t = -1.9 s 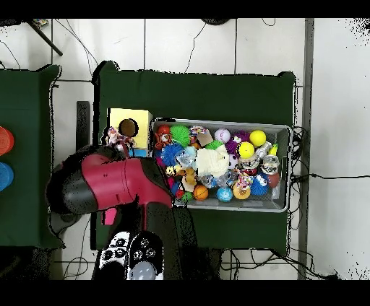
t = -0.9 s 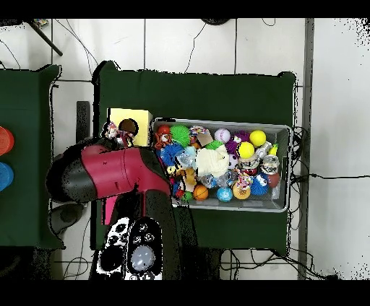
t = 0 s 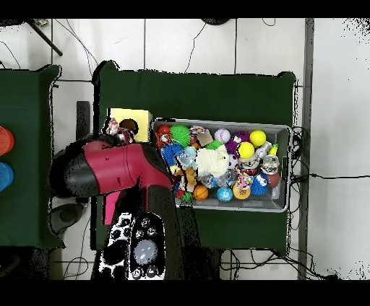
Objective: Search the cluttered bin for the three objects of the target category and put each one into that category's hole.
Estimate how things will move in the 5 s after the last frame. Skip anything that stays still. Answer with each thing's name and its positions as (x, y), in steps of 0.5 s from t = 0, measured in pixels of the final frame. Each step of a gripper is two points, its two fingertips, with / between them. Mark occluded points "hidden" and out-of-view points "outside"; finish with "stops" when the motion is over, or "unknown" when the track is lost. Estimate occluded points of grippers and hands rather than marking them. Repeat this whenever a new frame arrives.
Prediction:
multicolored confetti-patterned wrapper: (114, 128) (119, 127) (122, 126) (123, 125) (122, 124) (121, 124) (121, 124) (121, 123) (121, 123) stops
gripper: (121, 133)/(121, 133) (129, 131)/(129, 131) (133, 131)/(133, 131) (134, 134)/(134, 134) (130, 133)/(130, 133) (128, 131)/(128, 131) (128, 131)/(128, 131) (128, 131)/(128, 131) (129, 133)/(129, 133) (130, 134)/(130, 134) (127, 129)/(127, 129)

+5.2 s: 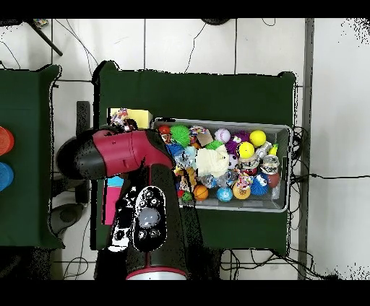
multicolored confetti-patterned wrapper: (120, 120) (120, 118) (122, 118) (125, 117) (125, 117) (125, 117) (123, 117) (123, 117) (123, 117) (123, 117) (129, 117)
gripper: (126, 127)/(126, 127) (126, 126)/(126, 126) (129, 126)/(129, 126) (135, 124)/(135, 124) (135, 124)/(135, 124) (135, 123)/(135, 123) (129, 124)/(141, 120) (129, 123)/(140, 119) (129, 123)/(140, 119) (128, 123)/(140, 119) (128, 120)/(139, 116)

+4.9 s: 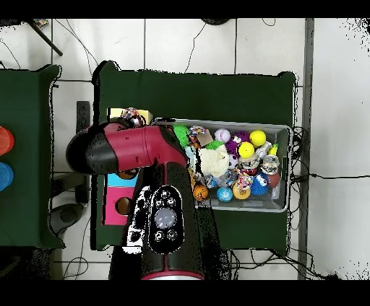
gripper: (127, 121)/(139, 117) (131, 118)/(143, 114) (133, 119)/(145, 115) (133, 119)/(145, 115) (133, 119)/(145, 115) (132, 119)/(144, 115) (129, 120)/(141, 116) (134, 118)/(134, 118) (126, 119)/(126, 119) (124, 121)/(124, 121) (124, 122)/(124, 122)

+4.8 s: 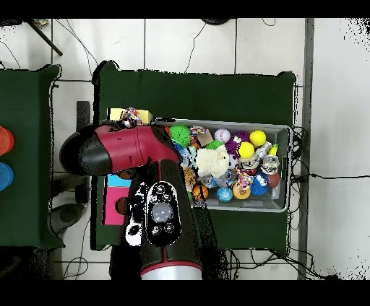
multicolored confetti-patterned wrapper: (131, 118) (131, 118) (131, 118) (130, 119) (129, 120) (130, 120) (130, 121) (130, 121) (130, 121) (129, 124) (129, 125)
gripper: (124, 122)/(124, 122) (124, 122)/(124, 122) (125, 123)/(125, 123) (124, 125)/(124, 125) (123, 128)/(123, 128) (124, 129)/(124, 129) (124, 129)/(124, 129) (124, 129)/(124, 129) (125, 127)/(125, 127) stops

